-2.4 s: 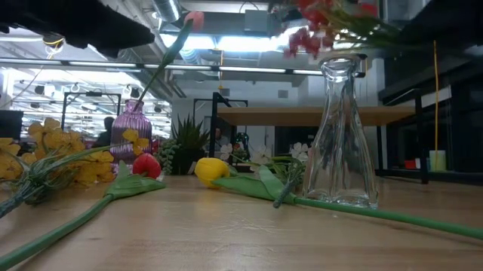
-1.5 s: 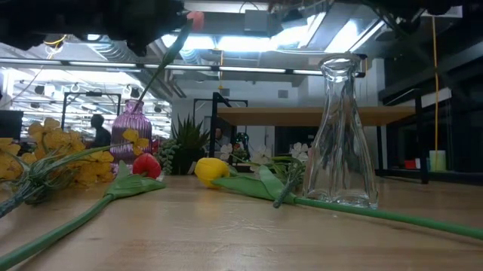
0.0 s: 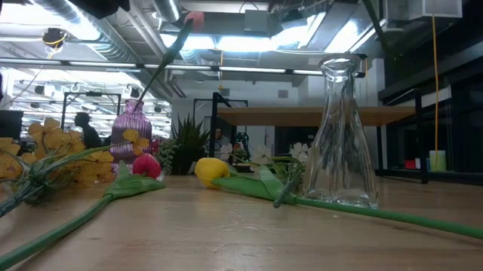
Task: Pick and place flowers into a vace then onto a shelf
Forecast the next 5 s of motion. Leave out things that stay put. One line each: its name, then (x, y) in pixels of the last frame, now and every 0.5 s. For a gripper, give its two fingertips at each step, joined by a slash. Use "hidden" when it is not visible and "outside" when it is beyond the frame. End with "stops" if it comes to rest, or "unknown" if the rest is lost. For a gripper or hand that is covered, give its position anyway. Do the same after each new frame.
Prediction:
red flower bunch: (377, 26) (350, 32) (346, 34) (297, 32) (224, 36) (157, 44) (137, 40) (131, 40) (130, 41) stops
robot's left gripper: outside outside outside outside outside outside outside outside outside (128, 17)/(128, 17) (124, 40)/(126, 38)
robot's right gripper: outside outside outside outside outside outside outside outside (283, 6)/(283, 6) stops

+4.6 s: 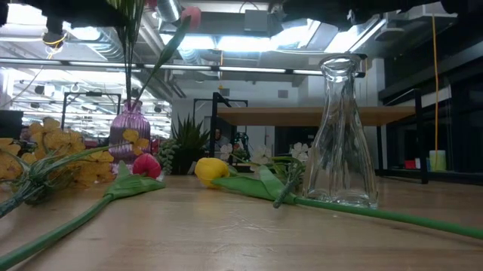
robot's left gripper: (127, 23)/(128, 22) (124, 43)/(126, 40) (122, 46)/(128, 43) (113, 26)/(115, 20) (102, 15)/(99, 8) (82, 7)/outside outside outside outside outside (122, 22)/(122, 22)
robot's right gripper: (283, 6)/(283, 6) (284, 5)/(284, 5) (284, 5)/(284, 6) (284, 5)/(284, 6) (284, 5)/(284, 6) (284, 5)/(284, 6) (284, 5)/(284, 6) (284, 5)/(284, 6) (283, 4)/(283, 4) (274, 21)/(274, 21) (275, 5)/(275, 6)

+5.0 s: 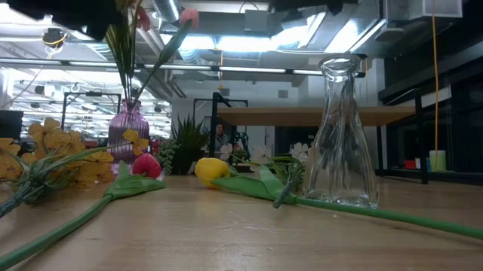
robot's left gripper: (122, 22)/(122, 22) (139, 82)/(139, 82) (156, 88)/(156, 88) (155, 90)/(155, 90) (151, 95)/(151, 95) stops
robot's right gripper: (275, 5)/(275, 6) (283, 24)/(283, 24) (292, 71)/(292, 71) (289, 109)/(293, 110) (288, 109)/(304, 117) (286, 124)/(309, 134) (289, 143)/(312, 152) (288, 155)/(312, 166) (285, 159)/(309, 171) (288, 160)/(312, 172) (284, 179)/(308, 189)

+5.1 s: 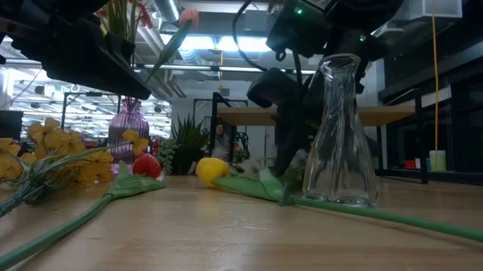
white flower bunch: (279, 171) (278, 173) (283, 178) (291, 136) (300, 90) (304, 53) (309, 16) (318, 4) (301, 2) (296, 13) (301, 16)
clear glass vase: (340, 135) (340, 135) (394, 137) (394, 137) (394, 137) (402, 138) (410, 139) stops
robot's left gripper: (150, 96)/(150, 96) (151, 96)/(150, 96) (150, 96)/(150, 96) (142, 88)/(141, 88) (77, 14)/(76, 13) outside outside outside outside outside outside
robot's right gripper: (277, 178)/(300, 189) (281, 182)/(293, 187) (282, 182)/(283, 182) (274, 127)/(274, 127) (286, 79)/(287, 80) (282, 32)/(282, 33) outside outside outside outside outside

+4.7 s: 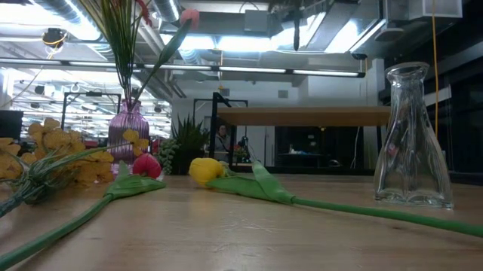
white flower bunch: (297, 18) (303, 15) (284, 15) (225, 2) hidden hidden (114, 5) (94, 5) (101, 3) (88, 4) (65, 16)

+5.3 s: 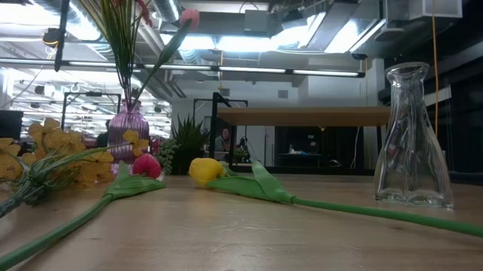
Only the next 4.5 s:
white flower bunch: (63, 29) (119, 38) (125, 41) (131, 41) (134, 41) (139, 41) (142, 43) (143, 45) (147, 49) (147, 49)
robot's left gripper: outside outside (133, 15)/(134, 15) (140, 29)/(140, 29) (141, 26)/(141, 26) (144, 23)/(144, 23) (149, 34)/(149, 34) (145, 52)/(145, 52) (145, 62)/(145, 62) (144, 63)/(147, 62)

